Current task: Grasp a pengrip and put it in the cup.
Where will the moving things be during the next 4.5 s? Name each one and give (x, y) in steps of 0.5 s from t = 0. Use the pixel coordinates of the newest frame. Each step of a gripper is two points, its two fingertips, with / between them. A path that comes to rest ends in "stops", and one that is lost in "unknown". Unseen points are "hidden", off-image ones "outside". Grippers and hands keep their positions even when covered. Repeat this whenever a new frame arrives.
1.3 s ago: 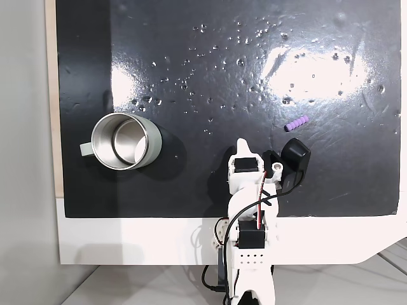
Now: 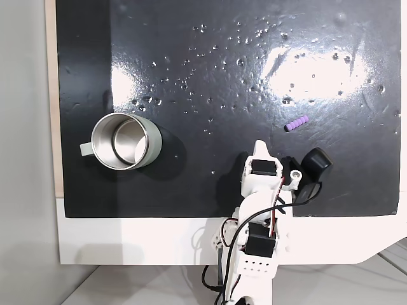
gripper: (264, 142)/(264, 142) (285, 137)/(285, 137) (301, 136)/(301, 136) (315, 129)/(315, 126) (316, 124)/(315, 111) (299, 132)/(296, 120) (299, 134)/(299, 133) (284, 129)/(284, 128) (207, 133)/(206, 133) (140, 138)/(139, 137)

